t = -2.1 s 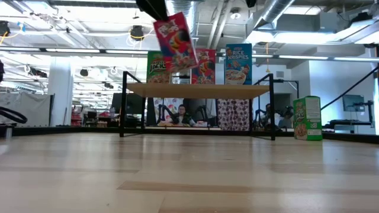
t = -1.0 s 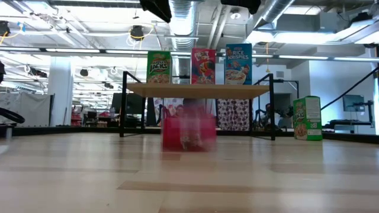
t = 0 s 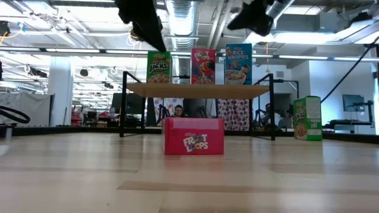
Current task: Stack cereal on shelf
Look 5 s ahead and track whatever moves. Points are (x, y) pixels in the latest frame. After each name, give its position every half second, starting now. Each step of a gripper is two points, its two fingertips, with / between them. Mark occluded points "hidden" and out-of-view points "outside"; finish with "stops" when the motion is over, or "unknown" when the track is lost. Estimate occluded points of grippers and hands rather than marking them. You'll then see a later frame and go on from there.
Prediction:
pink Froot Loops cereal box: (193, 135) (193, 135) (193, 135) (193, 135) (187, 135) (168, 134) (156, 134) (154, 134) stops
robot's left gripper: (166, 50)/(163, 44) (173, 66)/(170, 61) (181, 96)/(177, 93) (183, 119)/(181, 119) (185, 117)/(183, 117) (176, 108)/(174, 111) (168, 111)/(167, 116) (159, 117)/(160, 119) (154, 118)/(160, 117) (162, 104)/(165, 103) (148, 108)/(150, 109)
robot's right gripper: outside/(232, 33) (214, 23)/(214, 67) (200, 79)/(208, 113) (210, 106)/(220, 127) (207, 119)/(220, 133) (198, 139)/(214, 148) (175, 117)/(195, 136) (172, 112)/(193, 135) (163, 95)/(191, 132) (157, 84)/(186, 126) (154, 82)/(184, 124)

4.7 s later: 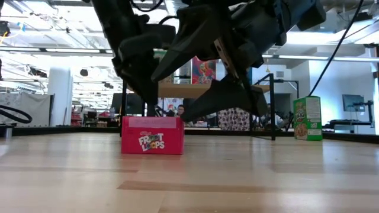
pink Froot Loops cereal box: (153, 135) (153, 135) (153, 135) (153, 135) (153, 135) (153, 135) (158, 135) (164, 135) (167, 135) (169, 134) (168, 129)
robot's left gripper: (155, 104)/(158, 104) (149, 108)/(151, 110) (144, 109)/(146, 111) (139, 110)/(140, 112) (149, 110)/(148, 112) (153, 121)/(152, 123) (151, 128)/(150, 130) stops
robot's right gripper: (155, 84)/(184, 125) (149, 68)/(179, 115) (138, 43)/(167, 95) (89, 56)/(128, 111) (113, 93)/(154, 137) (117, 99)/(157, 139) (117, 94)/(154, 132) (131, 83)/(166, 118) (146, 107)/(182, 136) (146, 108)/(181, 134) (141, 89)/(174, 116)

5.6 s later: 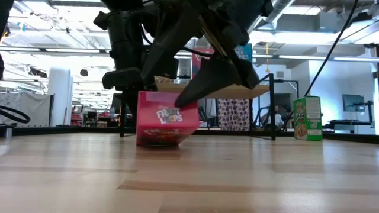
pink Froot Loops cereal box: (166, 120) (159, 115) (151, 110) (145, 106) (142, 105) (139, 106) (140, 111) (145, 120) (151, 129) (157, 135) (164, 134)
robot's left gripper: (147, 130)/(145, 131) (141, 131)/(138, 132) (132, 132)/(128, 134) (121, 134)/(117, 135) (120, 133)/(116, 134) (117, 126)/(112, 126) (118, 125)/(112, 125) (129, 104)/(124, 102) (141, 99)/(137, 97) stops
robot's right gripper: (147, 90)/(179, 111) (137, 66)/(166, 89) (142, 75)/(169, 94) (138, 68)/(165, 87) (131, 61)/(159, 82) (129, 57)/(156, 78) (131, 59)/(157, 79) (182, 65)/(192, 75) (203, 106)/(194, 99) (202, 140)/(189, 121) (191, 126)/(186, 116)

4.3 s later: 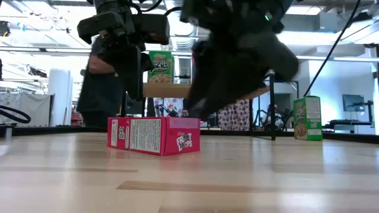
pink Froot Loops cereal box: (154, 135) (162, 134) (163, 134) (165, 134) (170, 134) (175, 134) (175, 134) (175, 134) (175, 134) (178, 134) (175, 120)
robot's left gripper: (142, 99)/(138, 97) (142, 100)/(139, 98) (142, 100)/(138, 98) (143, 101)/(139, 99) (143, 101)/(139, 99) (144, 101)/(141, 103) (153, 102)/(151, 103) (160, 102)/(158, 101) (157, 112)/(156, 112) (156, 135)/(154, 135) (157, 137)/(155, 137)
robot's right gripper: (201, 122)/(188, 109) (192, 129)/(185, 114) (190, 128)/(187, 122) (191, 132)/(187, 127) (189, 130)/(189, 130) (193, 122)/(193, 122) (206, 130)/(205, 130) (202, 132)/(202, 132) (202, 155)/(202, 155) (198, 150)/(198, 150) (188, 126)/(188, 126)

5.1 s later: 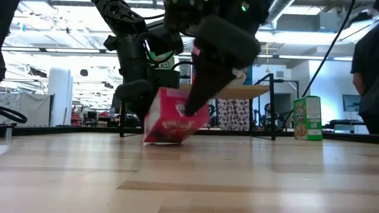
pink Froot Loops cereal box: (174, 117) (167, 108) (163, 107) (159, 108) (153, 109) stops
robot's left gripper: (156, 137)/(154, 138) (148, 140)/(145, 141) (148, 140)/(145, 140) (143, 133)/(141, 135) (142, 126)/(140, 127) (140, 122)/(137, 123) (135, 99)/(133, 99) (120, 77)/(118, 75) (101, 75)/(96, 72) (64, 62)/(55, 57) (54, 44)/(43, 36)
robot's right gripper: (188, 117)/(188, 117) (180, 95)/(180, 95) (176, 89)/(177, 89) (169, 89)/(169, 89) (169, 92)/(169, 92) (160, 78)/(160, 78) (162, 57)/(163, 57) (162, 50)/(164, 53) (151, 27)/(161, 48) outside/(127, 4) outside

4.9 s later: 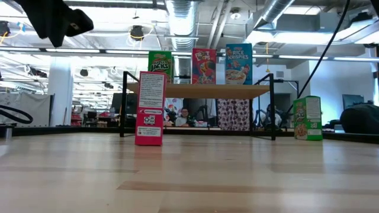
robot's left gripper: (56, 47)/(45, 40) (61, 32)/(47, 23) (96, 25)/(85, 19) (81, 14)/(68, 2) (88, 4)/outside (118, 22)/(114, 17) (119, 6)/(115, 0) outside outside outside outside
robot's right gripper: outside outside outside outside outside outside outside outside (134, 17)/(157, 42) (136, 22)/(155, 47) (137, 22)/(156, 46)

